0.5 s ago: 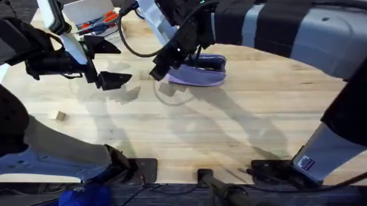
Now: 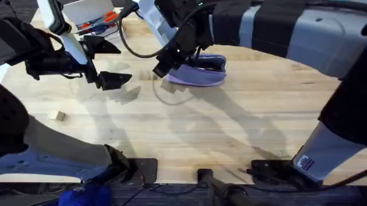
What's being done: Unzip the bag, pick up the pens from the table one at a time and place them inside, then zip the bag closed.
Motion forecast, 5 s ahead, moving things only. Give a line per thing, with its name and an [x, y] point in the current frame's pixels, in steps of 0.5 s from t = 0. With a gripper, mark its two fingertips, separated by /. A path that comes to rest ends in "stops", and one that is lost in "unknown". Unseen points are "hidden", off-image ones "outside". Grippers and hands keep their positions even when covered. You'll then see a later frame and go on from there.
robot's left gripper: [121, 52]/[131, 73] [121, 52]/[131, 73] [121, 52]/[131, 73] [121, 52]/[131, 73] [124, 47]/[134, 69] [144, 50]/[150, 71] [162, 53]/[165, 74] [173, 50]/[175, 70] [174, 58]/[175, 64] [175, 61]/[175, 61] [175, 61]/[175, 61]
robot's right gripper: [160, 69]/[171, 57] [166, 63]/[166, 63] [165, 62]/[165, 62] [164, 56]/[164, 56] [165, 57]/[165, 57] [164, 56]/[164, 56] [164, 56]/[164, 56] [164, 56]/[164, 56] [164, 54]/[164, 54] [164, 54]/[164, 54] [174, 53]/[174, 53]

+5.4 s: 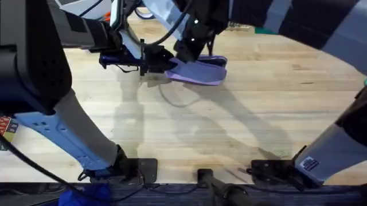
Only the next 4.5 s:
robot's left gripper: [176, 61]/[176, 61] [176, 61]/[176, 61] [177, 61]/[177, 61] [178, 62]/[178, 62] [179, 63]/[179, 63] [179, 63]/[179, 63] [176, 62]/[176, 62] [174, 54]/[176, 69] [173, 51]/[176, 71] [159, 39]/[164, 63]
robot's right gripper: [186, 55]/[186, 55] [210, 52]/[210, 52] [227, 50]/[227, 50] [234, 60]/[234, 60] [233, 69]/[233, 69] [234, 67]/[234, 67] [228, 65]/[248, 54] [227, 68]/[247, 56] [228, 60]/[249, 47] [229, 57]/[251, 43]

